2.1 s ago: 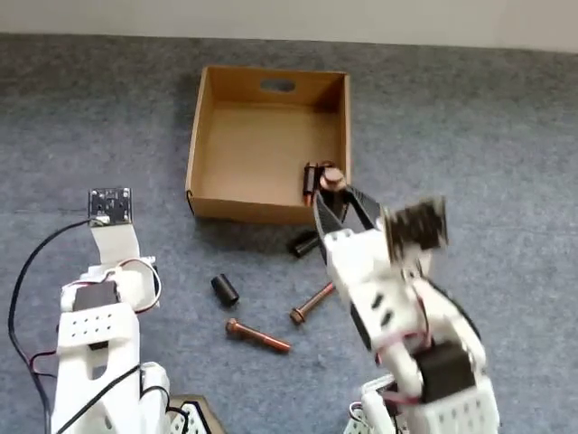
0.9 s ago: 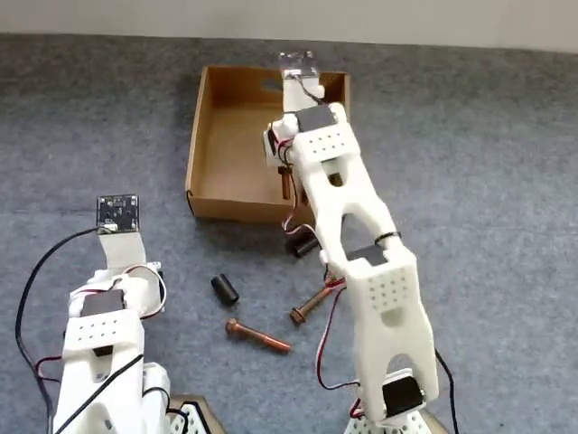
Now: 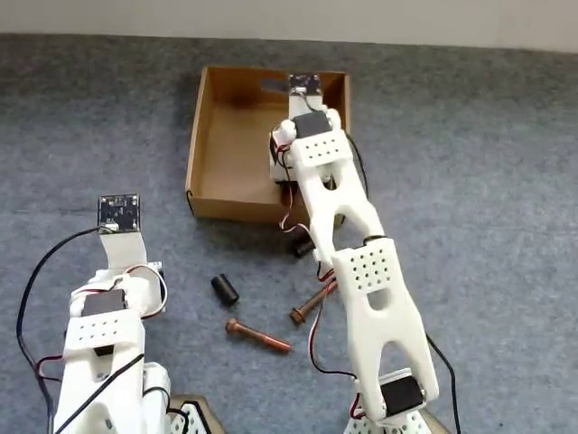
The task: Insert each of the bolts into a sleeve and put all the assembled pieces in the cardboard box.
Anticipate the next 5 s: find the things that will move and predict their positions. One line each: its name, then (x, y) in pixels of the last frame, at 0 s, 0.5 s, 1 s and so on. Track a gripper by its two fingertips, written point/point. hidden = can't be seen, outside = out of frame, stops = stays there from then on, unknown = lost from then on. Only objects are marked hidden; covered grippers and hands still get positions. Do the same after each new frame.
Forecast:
left gripper: (128, 294)/(147, 292) (128, 294)/(147, 292) (128, 294)/(147, 292) (128, 294)/(147, 292) (128, 294)/(147, 292) (126, 294)/(145, 292) (116, 296)/(135, 293) (111, 297)/(130, 293) stops
right gripper: (283, 178)/(303, 177) (285, 157)/(307, 157) (295, 140)/(318, 141) (284, 186)/(306, 182) (247, 261)/(268, 249) (220, 297)/(240, 282) (218, 297)/(236, 283) (240, 291)/(256, 281) (338, 275)/(357, 273) (366, 299)/(386, 299) (365, 299)/(387, 300)

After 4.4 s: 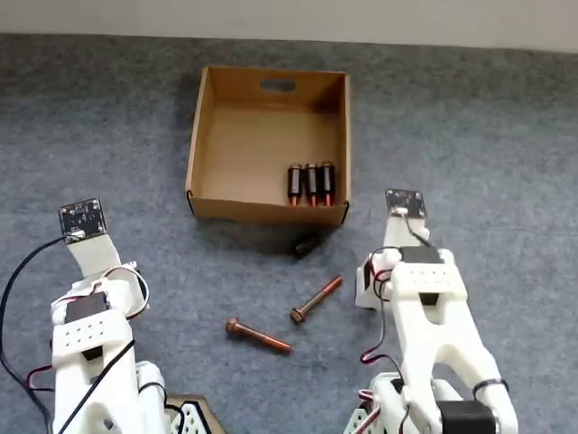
black sleeve: hidden hidden (373, 307) (374, 308) (375, 312) (376, 316) (370, 303) (373, 269) (387, 267) (386, 270) (385, 273)
left gripper: (111, 297)/(130, 293) (111, 297)/(130, 293) (111, 297)/(130, 293) (111, 297)/(130, 293) (111, 297)/(130, 293) (111, 297)/(130, 293) (111, 297)/(130, 293) (107, 290)/(126, 288) (134, 297)/(153, 302) (203, 319)/(225, 326) (206, 320)/(228, 327)
right gripper: (367, 299)/(386, 299) (365, 299)/(386, 300) (364, 299)/(387, 300) (365, 301)/(389, 302) (365, 306)/(389, 306) (364, 313)/(386, 312) (360, 304)/(381, 303) (361, 270)/(385, 270) (374, 266)/(399, 269) (373, 269)/(398, 271) (373, 271)/(398, 274)

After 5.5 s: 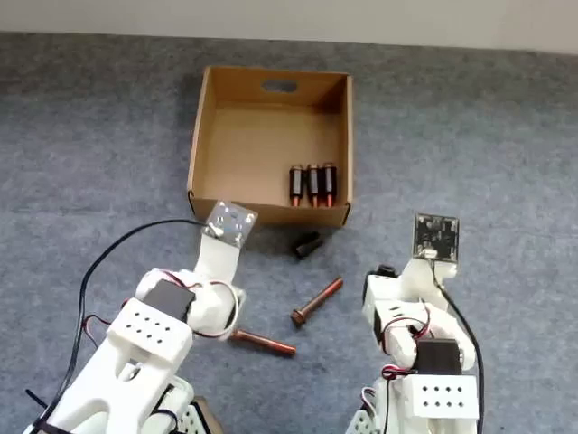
copper bolt: (261, 341) (261, 341) (261, 341) (261, 337) (258, 333) (253, 335) (248, 337) (246, 337) (246, 337) (246, 337) (230, 343)
left gripper: (209, 320)/(230, 328) (214, 330)/(234, 339) (215, 335)/(235, 344) (217, 329)/(237, 338) (220, 322)/(240, 329) (216, 322)/(238, 327) (213, 323)/(236, 325) (212, 329)/(237, 328) (214, 336)/(241, 333) (216, 336)/(243, 333) (219, 333)/(236, 331)

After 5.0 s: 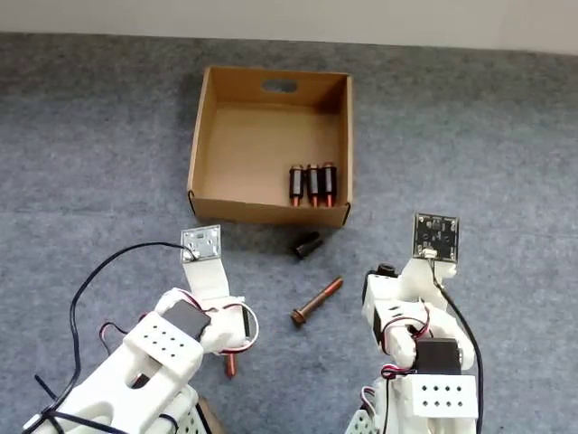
black sleeve: (385, 276) (385, 276) (385, 276) (385, 276) (385, 276) (385, 276) (385, 276) (385, 276) (385, 276) (385, 276) (376, 259)
copper bolt: (230, 343) (228, 329) (226, 315) (224, 304) (226, 306) (226, 306) (226, 306) (226, 306) (226, 306) (226, 306) hidden
left gripper: (219, 333)/(236, 331) (219, 320)/(234, 322) (218, 308)/(232, 314) (217, 298)/(231, 307) (215, 297)/(235, 310) (215, 295)/(235, 307) (222, 293)/(242, 308) (220, 292)/(240, 307) (221, 290)/(240, 305) (227, 289)/(239, 301) (228, 267)/(240, 278)
right gripper: (372, 274)/(397, 277) (372, 274)/(397, 277) (372, 274)/(397, 277) (372, 274)/(397, 277) (372, 274)/(397, 277) (372, 274)/(397, 277) (372, 274)/(397, 277) (372, 274)/(397, 277) (372, 274)/(397, 277) (372, 274)/(397, 277) (363, 258)/(388, 259)

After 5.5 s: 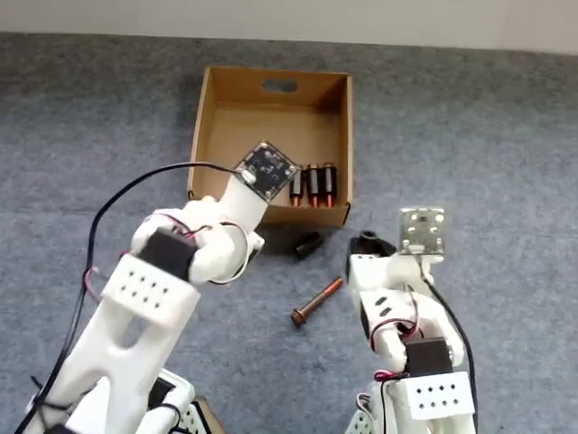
black sleeve: (367, 243) (357, 232) (347, 220) (338, 209) (338, 209) hidden hidden (336, 212) (334, 214) (330, 223) (328, 197)
copper bolt: hidden hidden hidden (315, 152) (337, 160) (344, 176) (342, 194) (337, 209) (333, 217) (329, 225) (328, 199)
left gripper: (229, 244)/(240, 254) (255, 208)/(269, 216) (280, 172)/(299, 179) (305, 137)/(328, 141) (330, 144)/(352, 151) (337, 160)/(358, 168) (333, 178)/(354, 187) (311, 189)/(336, 201) (234, 200)/(261, 208) (187, 247)/(211, 252) (186, 282)/(208, 291)
right gripper: (354, 241)/(379, 241) (344, 230)/(370, 228) (334, 219)/(360, 215) (324, 208)/(350, 202) (324, 208)/(350, 202) (323, 210)/(349, 203) (322, 211)/(348, 204) (322, 211)/(349, 205) (320, 213)/(348, 207) (317, 220)/(344, 215) (315, 194)/(342, 190)

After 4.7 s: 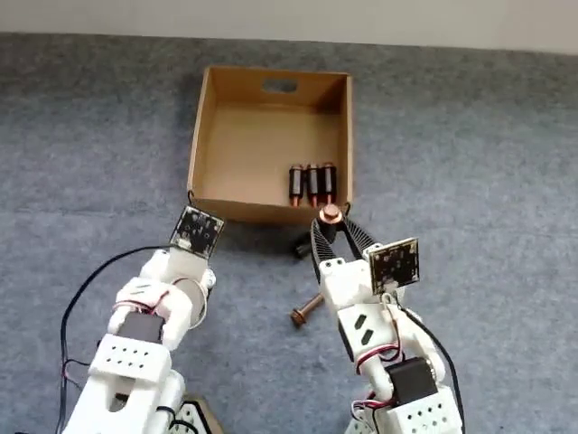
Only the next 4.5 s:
black sleeve: (328, 228) (328, 176) (315, 138) (293, 139) (275, 172) (276, 182) (281, 182) stops
copper bolt: (327, 230) (328, 179) (315, 142) (293, 144) (275, 181) (276, 184) (281, 184) stops
left gripper: (183, 274)/(206, 281) (188, 288)/(209, 297) (166, 285)/(188, 288) stops
right gripper: (315, 224)/(342, 220) (315, 173)/(342, 170) (302, 137)/(329, 136) (283, 139)/(303, 138) (266, 171)/(284, 171) (266, 176)/(286, 177) (267, 161)/(291, 162) (299, 138)/(322, 140) (301, 195)/(323, 193) (298, 265)/(320, 258)

